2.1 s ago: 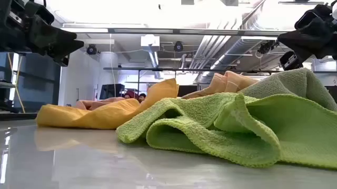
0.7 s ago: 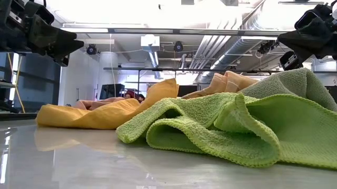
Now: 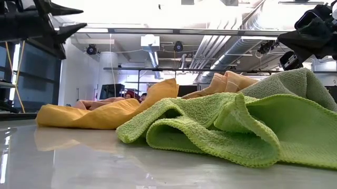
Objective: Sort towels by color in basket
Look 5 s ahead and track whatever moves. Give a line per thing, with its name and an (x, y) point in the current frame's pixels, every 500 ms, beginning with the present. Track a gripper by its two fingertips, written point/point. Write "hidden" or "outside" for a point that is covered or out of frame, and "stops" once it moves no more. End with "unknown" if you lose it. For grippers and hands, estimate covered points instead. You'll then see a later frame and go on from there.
yellow cloth: (110, 110) (110, 110) (110, 110) (110, 110) (113, 110) (148, 71) (173, 25) (177, 5) (176, 5) (175, 4) (208, 27)
robot's left gripper: (87, 23)/(84, 13) (85, 20)/(83, 10) (113, 19)/(114, 13) (125, 70)/(128, 62) (122, 127)/(128, 124) (145, 78)/(145, 78) outside outside outside outside outside
robot's right gripper: (280, 39)/(280, 39) (280, 39)/(280, 39) (280, 39)/(280, 39) (280, 39)/(280, 39) (280, 39)/(280, 39) (280, 39)/(280, 39) (274, 39)/(273, 40) outside outside outside (203, 9)/(203, 10)

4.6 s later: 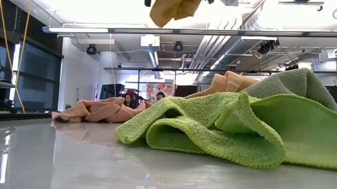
yellow cloth: (175, 4) (216, 33) (257, 61) hidden hidden hidden hidden hidden hidden hidden hidden
pale green cloth: hidden hidden hidden hidden hidden hidden hidden (182, 69) (235, 16) (306, 1) hidden
robot's left gripper: outside outside (172, 3)/outside (170, 8)/outside (156, 21)/(159, 14) (127, 39)/(129, 35) (117, 47)/(115, 44) (118, 39)/(118, 37) (131, 22)/(133, 19) stops
robot's right gripper: outside (222, 18)/(223, 19) (254, 61)/(257, 61) (252, 60)/(259, 60) (205, 22)/(208, 30) (179, 68)/(185, 74) (187, 119)/(191, 120) (186, 41)/(186, 42) outside outside outside

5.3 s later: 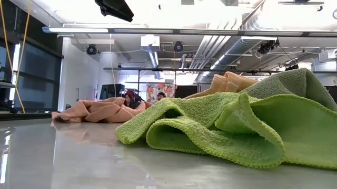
lime green towel: (235, 130) (235, 130) (235, 130) (235, 130) (235, 130) (235, 131) (211, 92) (171, 27) (167, 1) hidden hidden
robot's left gripper: (132, 21)/(133, 17) (133, 20)/(133, 16) (132, 11)/(131, 5) (125, 1)/outside (142, 11)/outside (213, 85)/(226, 75) (178, 125)/(179, 125) outside outside outside outside

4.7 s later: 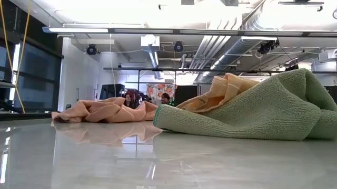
light orange striped towel: (227, 96) (227, 96) (227, 96) (227, 96) (227, 96) (227, 96) (227, 96) (231, 97) (241, 96) (232, 66) (233, 32)
sage green towel: (264, 109) (264, 109) (264, 109) (264, 109) (264, 109) (264, 109) (264, 109) (267, 110) (276, 111) (272, 111) (271, 110)
robot's left gripper: outside outside outside outside outside outside (112, 10)/(112, 7) (112, 40)/(112, 40) (117, 42)/(117, 42) (137, 17)/(137, 17) (144, 6)/(144, 6)
robot's right gripper: outside outside outside outside outside outside (235, 40)/(243, 51) (241, 105)/(246, 106) (277, 120)/(277, 120) (240, 25)/(241, 25) outside

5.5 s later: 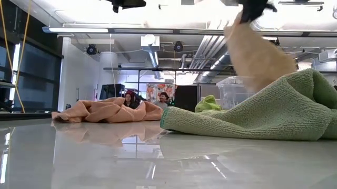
light orange striped towel: (259, 59) (258, 67) (256, 75) (255, 83) (256, 86) (256, 88) (254, 90) (252, 93) stops
robot's left gripper: (145, 5)/(146, 5) (147, 6)/(148, 5) (147, 6)/(148, 5) (147, 16)/(147, 15) (151, 19)/(151, 19) (151, 19)/(151, 19) (151, 19)/(151, 19) (151, 19)/(151, 19) (151, 19)/(151, 19) (146, 30)/(146, 30) (146, 30)/(146, 30)
robot's right gripper: (239, 28)/(240, 29) (242, 56)/(242, 56) (256, 73)/(261, 73) (244, 43)/(247, 48) (255, 91)/(261, 89) (248, 66)/(254, 68) (269, 77)/(276, 75) (255, 91)/(262, 91) (234, 39)/(239, 42) (210, 71)/(216, 75) (208, 118)/(220, 118)

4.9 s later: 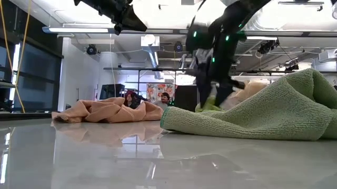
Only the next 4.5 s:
robot's left gripper: (146, 30)/(146, 30) (147, 29)/(147, 29) (147, 29)/(147, 28) (151, 17)/(151, 16) outside outside outside outside outside outside
robot's right gripper: (202, 109)/(214, 110) (214, 119)/(216, 119) outside outside outside outside outside outside outside outside

